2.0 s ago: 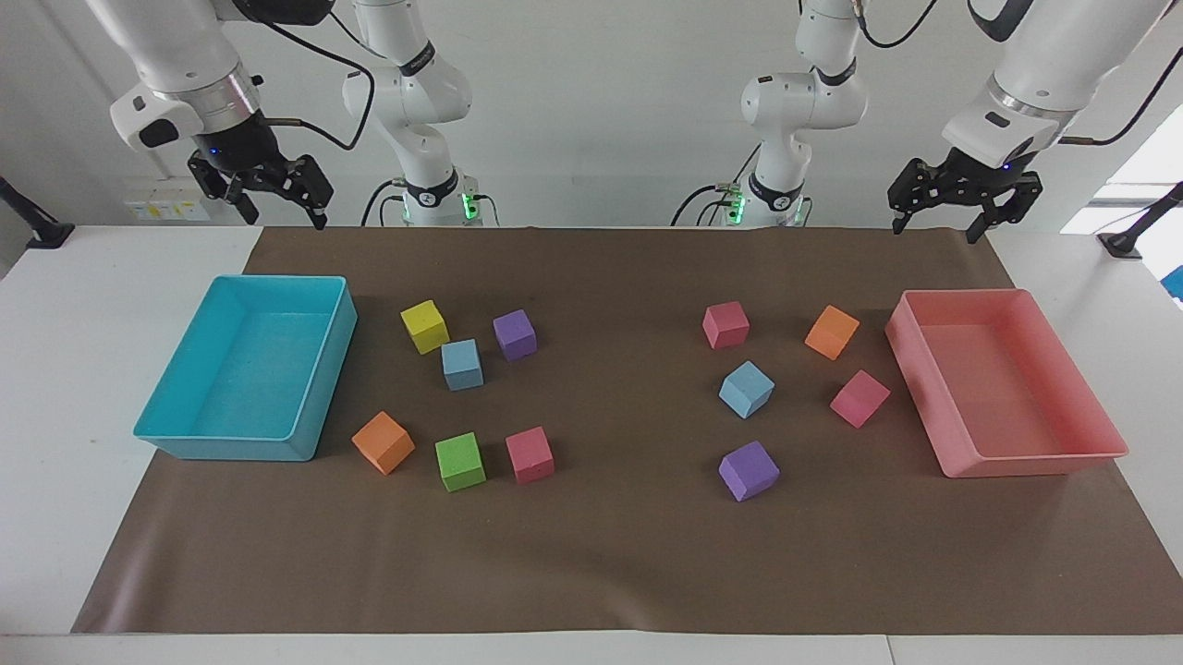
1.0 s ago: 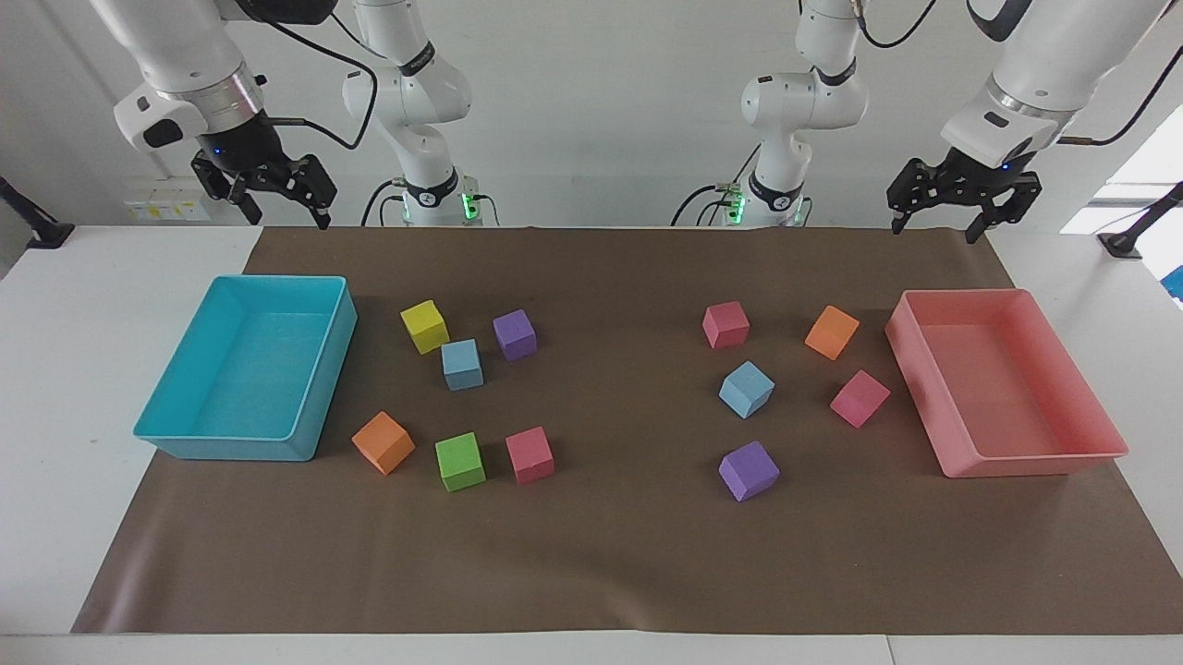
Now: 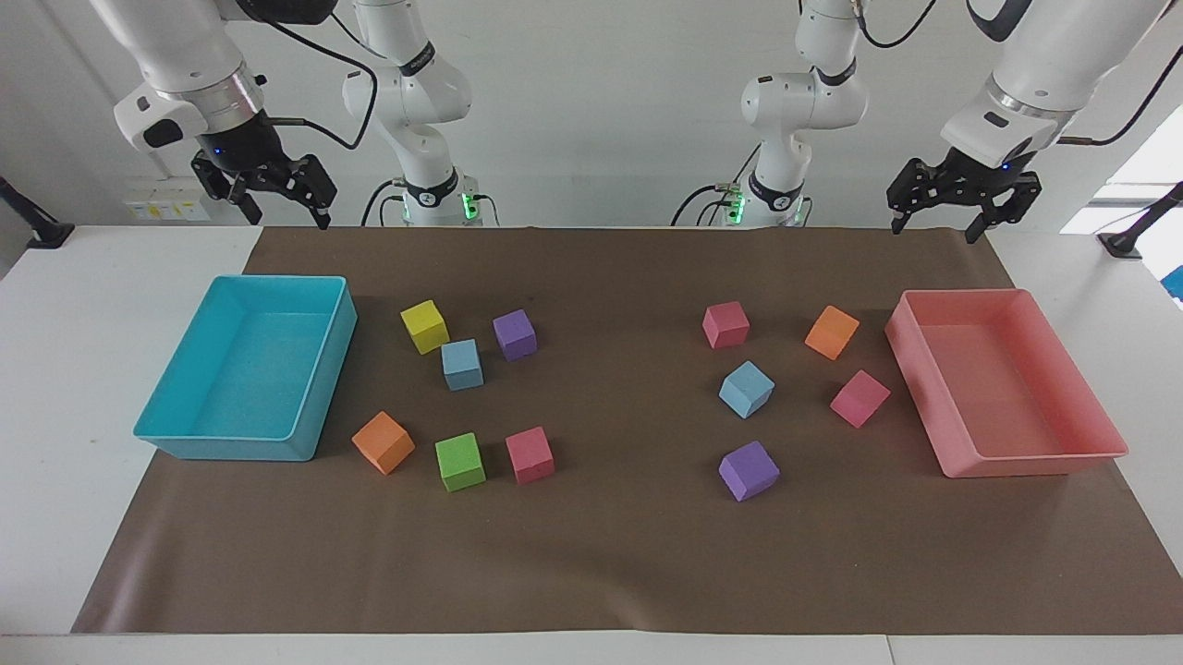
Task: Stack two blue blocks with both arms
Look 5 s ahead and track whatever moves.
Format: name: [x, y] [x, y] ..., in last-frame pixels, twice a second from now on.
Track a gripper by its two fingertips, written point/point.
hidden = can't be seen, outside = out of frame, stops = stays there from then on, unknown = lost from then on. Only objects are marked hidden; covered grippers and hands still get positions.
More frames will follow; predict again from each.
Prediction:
blue block: [462, 364] [462, 364] [462, 364] [462, 364] [462, 364] [462, 364] [464, 366] [461, 366] [452, 354] [472, 348] [526, 359]
robot's right gripper: [258, 219]/[322, 224] [258, 219]/[322, 224] [262, 227]/[327, 231] [346, 301]/[408, 299] [416, 365]/[471, 359] [434, 383]/[484, 372] [440, 390]/[488, 377] [449, 389]/[479, 383] [441, 376]/[470, 371] [452, 367]/[483, 363] [526, 382]/[556, 378]

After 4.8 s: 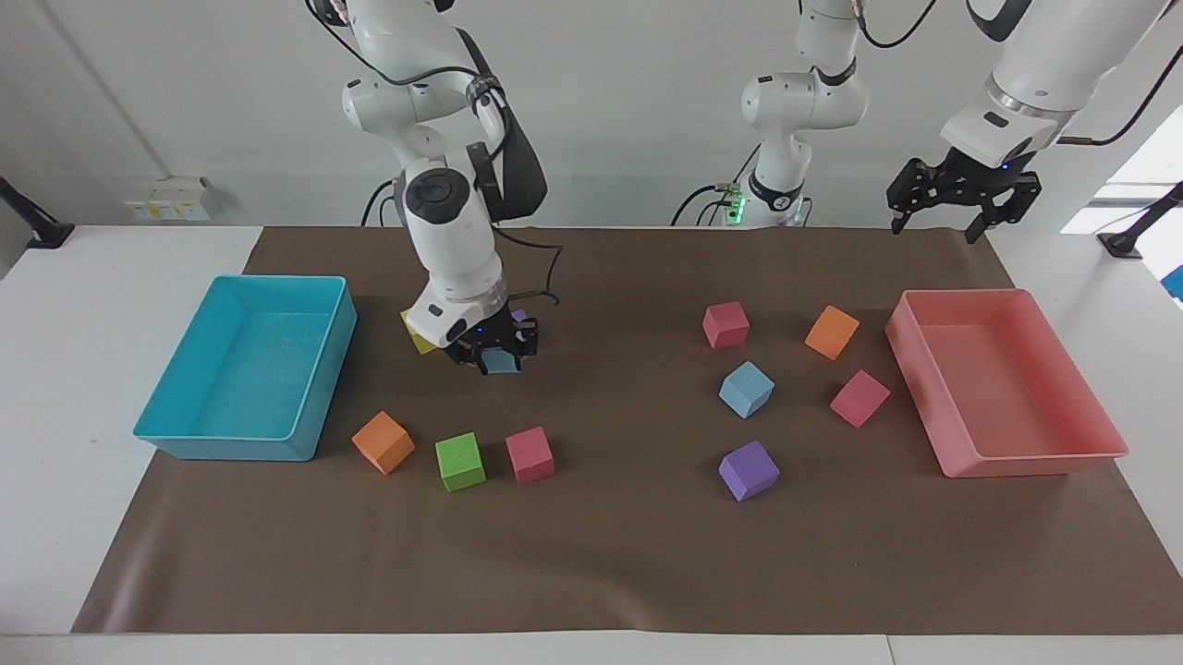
blue block: [497, 351] [561, 368] [606, 373] [622, 373] stops
robot's right gripper: [485, 372]/[516, 368] [565, 397]/[594, 392] [583, 397]/[612, 393] [611, 398]/[639, 393] [606, 399]/[634, 398] [605, 399]/[633, 397] [607, 399]/[635, 396] [604, 397]/[642, 393] [596, 379]/[649, 373] [559, 377]/[613, 374] [557, 379]/[568, 377]

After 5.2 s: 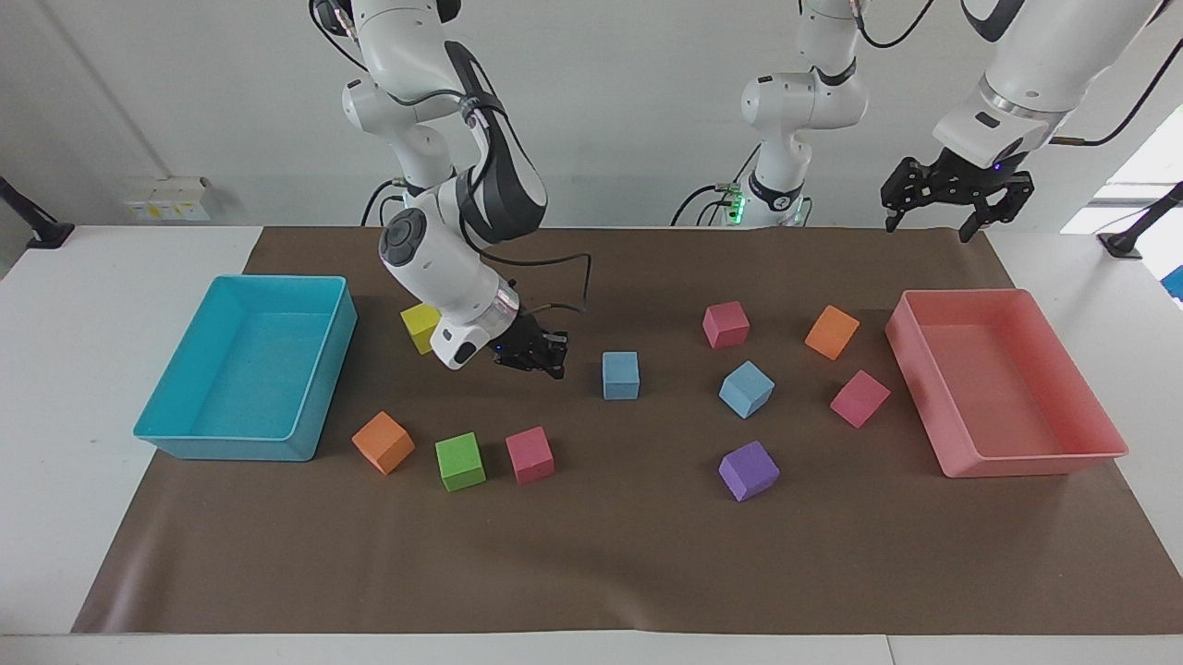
robot's left gripper: [894, 227]/[963, 235] [862, 231]/[929, 243] [795, 263]/[857, 278] [760, 319]/[815, 334] [730, 357]/[780, 373] [720, 371]/[770, 387] [720, 379]/[769, 395] [717, 380]/[765, 397] [716, 377]/[765, 396] [718, 375]/[765, 398] [726, 382]/[757, 398]

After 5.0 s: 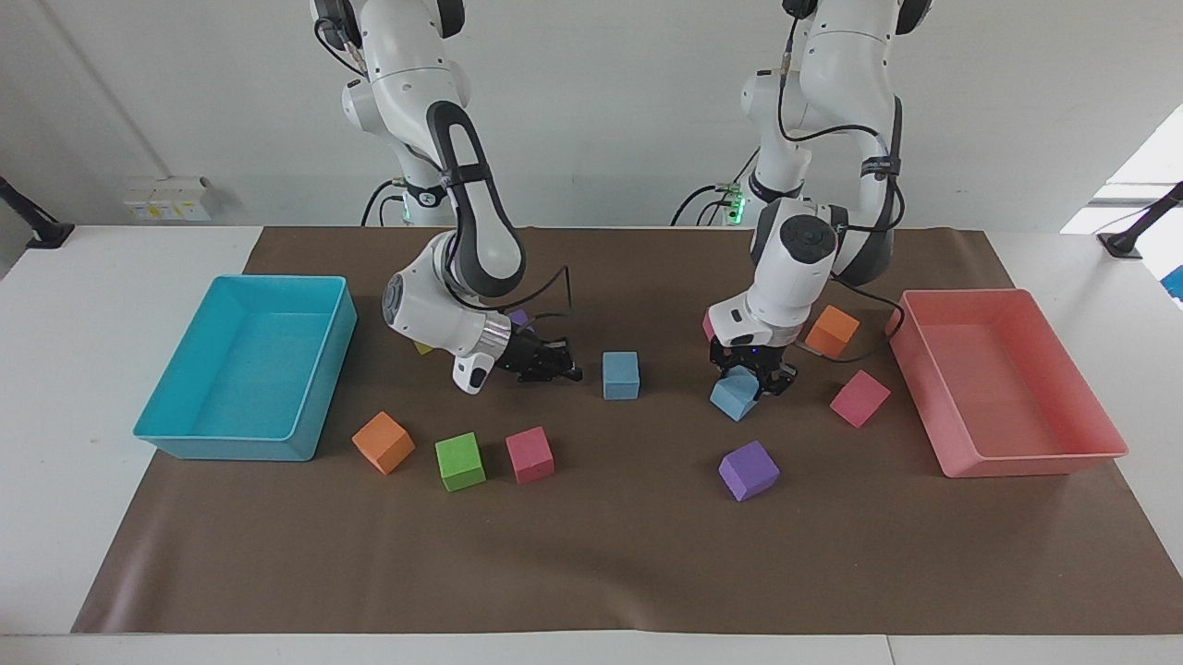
blue block: [736, 392] [736, 392] [697, 371] [645, 351] [636, 355] [628, 356] stops
robot's left gripper: [725, 382]/[757, 398] [727, 382]/[757, 395] [688, 363]/[719, 369] [633, 346]/[664, 347] [619, 351]/[650, 350] [613, 352]/[643, 350] [611, 352]/[641, 350] [610, 352]/[640, 350] stops

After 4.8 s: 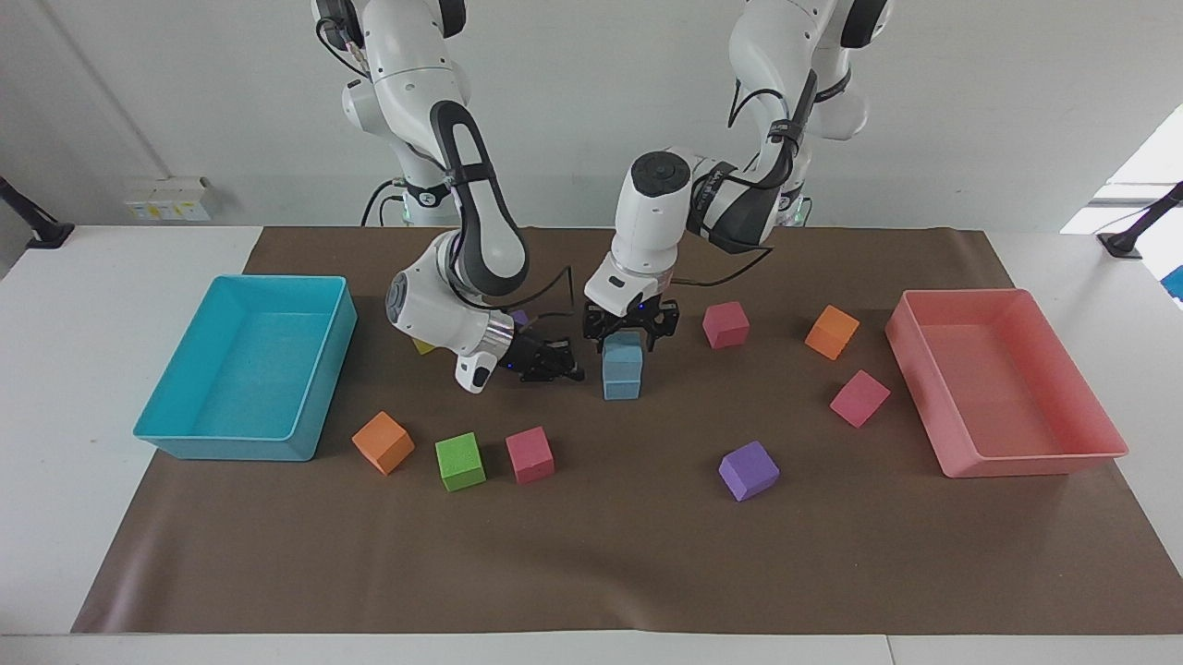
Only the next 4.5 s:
robot's left gripper: [602, 351]/[648, 349] [600, 353]/[652, 351] [623, 339]/[678, 337] [723, 295]/[783, 300] [812, 258]/[877, 266] [867, 234]/[933, 240] stops
robot's right gripper: [581, 377]/[581, 377] [581, 378]/[581, 378] [578, 381]/[578, 381] [523, 384]/[549, 371] [430, 368]/[482, 347] [353, 333]/[411, 327] [282, 300]/[338, 306] [256, 254]/[318, 258] [221, 212]/[291, 216] [245, 217]/[313, 218]

